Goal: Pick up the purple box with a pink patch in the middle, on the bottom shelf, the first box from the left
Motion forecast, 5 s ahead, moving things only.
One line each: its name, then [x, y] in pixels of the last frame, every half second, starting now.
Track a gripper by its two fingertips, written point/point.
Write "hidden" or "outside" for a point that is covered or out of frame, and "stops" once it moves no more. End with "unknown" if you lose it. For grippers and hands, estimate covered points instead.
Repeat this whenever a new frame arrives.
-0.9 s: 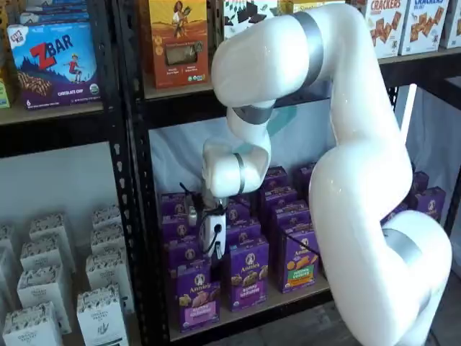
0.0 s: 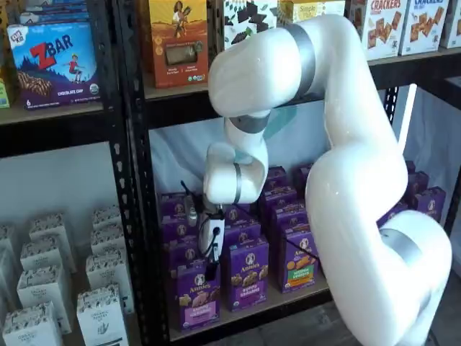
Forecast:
black two-finger gripper: [210, 279]/[207, 266] [207, 279]/[204, 266] [207, 281]/[204, 268] [208, 282]/[205, 269] [209, 283]/[206, 270] [209, 284]/[205, 271] [208, 285]/[205, 273] stops

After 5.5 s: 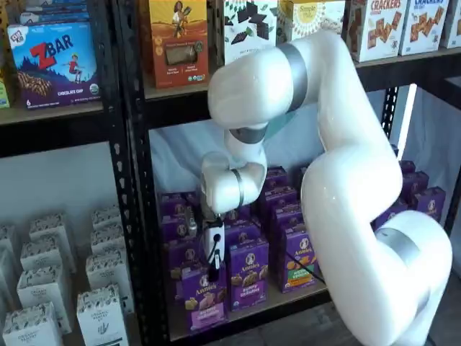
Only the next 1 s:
purple box with pink patch: [205, 298] [210, 305] [217, 303]
black two-finger gripper: [213, 281]/[211, 275] [218, 285]/[215, 278] [226, 281]/[223, 275]

